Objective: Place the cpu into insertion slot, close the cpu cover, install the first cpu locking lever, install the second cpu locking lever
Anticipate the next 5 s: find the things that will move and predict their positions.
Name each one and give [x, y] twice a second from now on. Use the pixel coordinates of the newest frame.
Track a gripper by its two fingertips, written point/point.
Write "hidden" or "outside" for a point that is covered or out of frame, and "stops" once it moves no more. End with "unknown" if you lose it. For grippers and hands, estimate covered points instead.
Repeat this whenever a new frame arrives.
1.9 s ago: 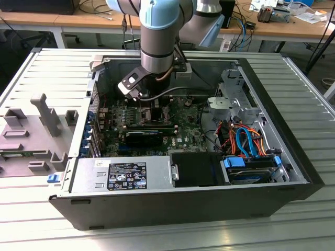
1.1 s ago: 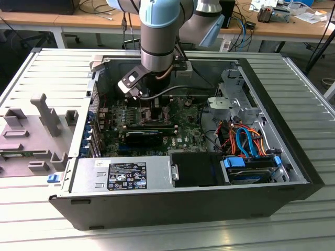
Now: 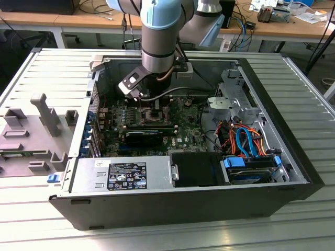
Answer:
gripper: [154, 116]/[154, 116] [154, 116]/[154, 116] [155, 113]/[155, 113] [157, 113]/[157, 113] [158, 112]/[158, 112] [159, 108]/[159, 107] [159, 105]/[159, 105] stops

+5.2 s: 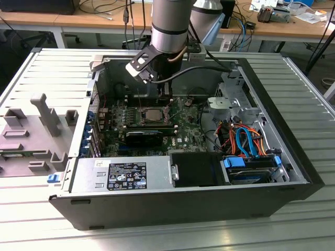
gripper: [160, 104]/[160, 104] [165, 104]/[165, 104] [169, 103]/[169, 103] [175, 102]/[175, 102] [181, 102]/[181, 102] [186, 102]/[186, 102] [190, 103]/[190, 102] [190, 104]/[190, 104] [189, 105]/[189, 104] [185, 105]/[185, 104] [179, 104]/[179, 104]

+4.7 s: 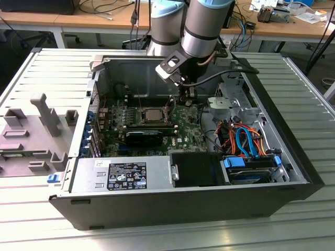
metal CPU socket cover: [171, 107] [168, 106] [162, 109] [155, 113] stops
gripper: [182, 105]/[182, 104] [178, 105]/[178, 104] [172, 104]/[172, 104] [169, 104]/[169, 104] [166, 106]/[166, 105] [163, 107]/[163, 106] [159, 109]/[159, 109] [156, 110]/[156, 110] [153, 112]/[153, 112] [151, 114]/[151, 113] [150, 116]/[150, 116]

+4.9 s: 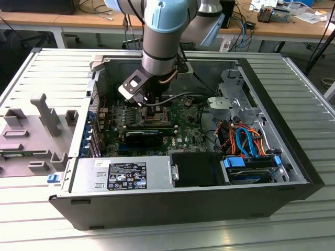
gripper: [150, 115]/[150, 115] [149, 118]/[149, 117] [150, 117]/[149, 117] [151, 115]/[151, 115] [155, 115]/[155, 114] [156, 112]/[155, 112] [156, 110]/[156, 110] stops

